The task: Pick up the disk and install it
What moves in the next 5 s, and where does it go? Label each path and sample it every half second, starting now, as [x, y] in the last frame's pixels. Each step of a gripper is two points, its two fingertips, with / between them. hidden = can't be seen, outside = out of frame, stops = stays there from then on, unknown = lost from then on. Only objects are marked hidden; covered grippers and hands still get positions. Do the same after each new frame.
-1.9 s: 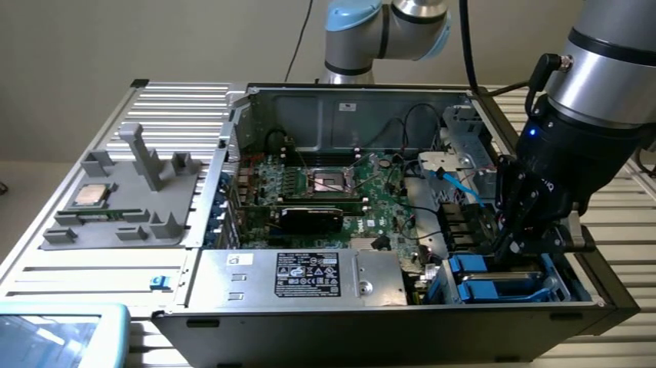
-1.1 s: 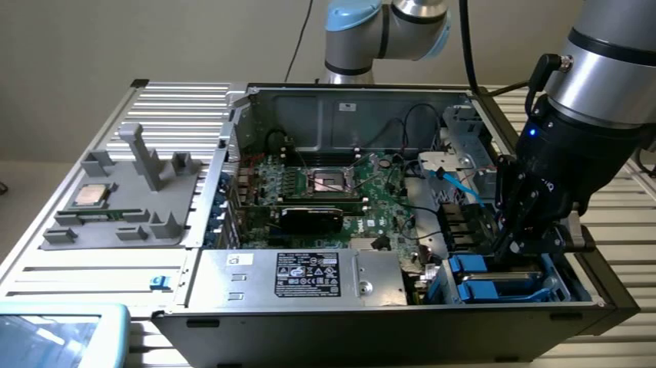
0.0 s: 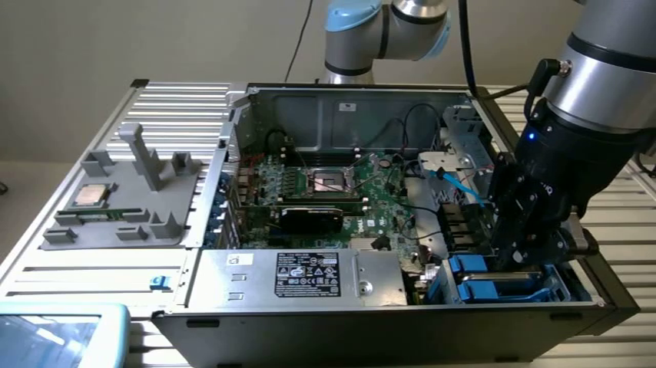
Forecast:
gripper: [507, 268]/[497, 248] [507, 268]/[497, 248] [509, 271]/[496, 245] [518, 262]/[503, 235] [526, 252]/[510, 225] [527, 251]/[511, 224] [527, 251]/[511, 224] [527, 251]/[511, 224] [527, 251]/[512, 224] [528, 250]/[512, 223] [531, 247]/[514, 220]

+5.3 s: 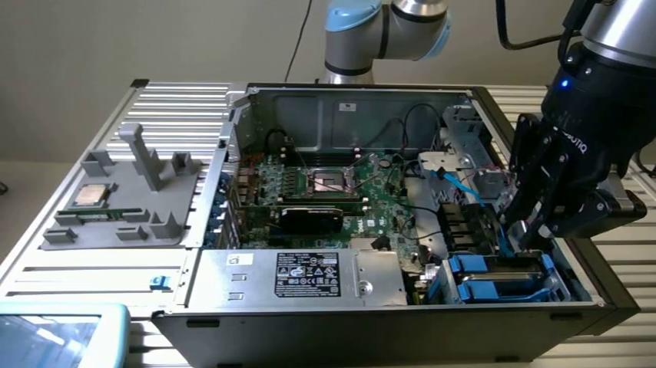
gripper: [530, 246]/[515, 221] [525, 239]/[519, 228] [522, 233]/[522, 233] stops

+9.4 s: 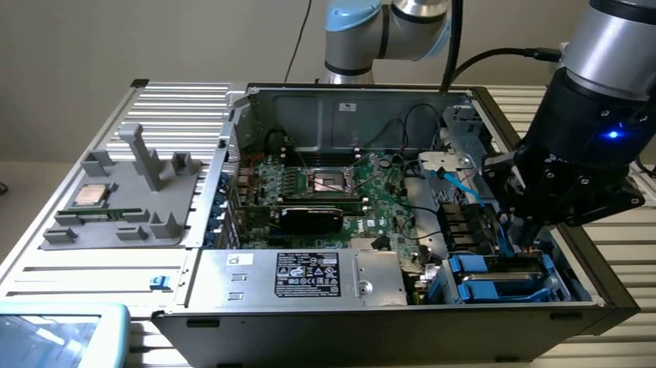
gripper: [519, 241]/[518, 241] [516, 242]/[515, 242] [512, 244]/[512, 244] [513, 245]/[512, 245] [513, 245]/[512, 245] [515, 246]/[514, 246] [516, 246]/[515, 246] [516, 247]/[516, 247] [514, 250]/[513, 251] [511, 254]/[510, 255] [509, 257]/[508, 257]

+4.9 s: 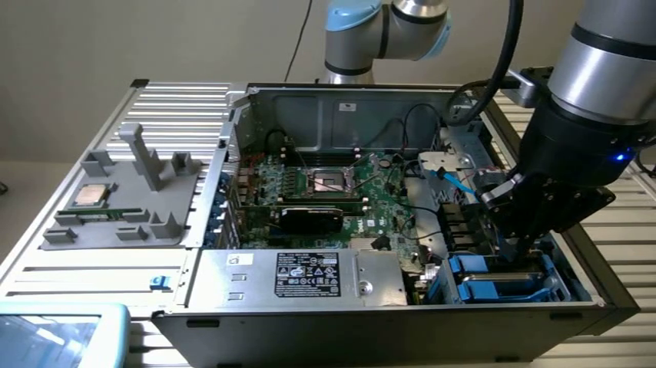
gripper: [509, 257]/[508, 257] [509, 257]/[508, 257] [511, 254]/[511, 254] [515, 251]/[515, 251] [521, 251]/[520, 251] [519, 254]/[518, 254] [516, 258]/[516, 258] [516, 258]/[515, 258] [520, 252]/[519, 252] [529, 241]/[529, 241] [538, 231]/[537, 231]

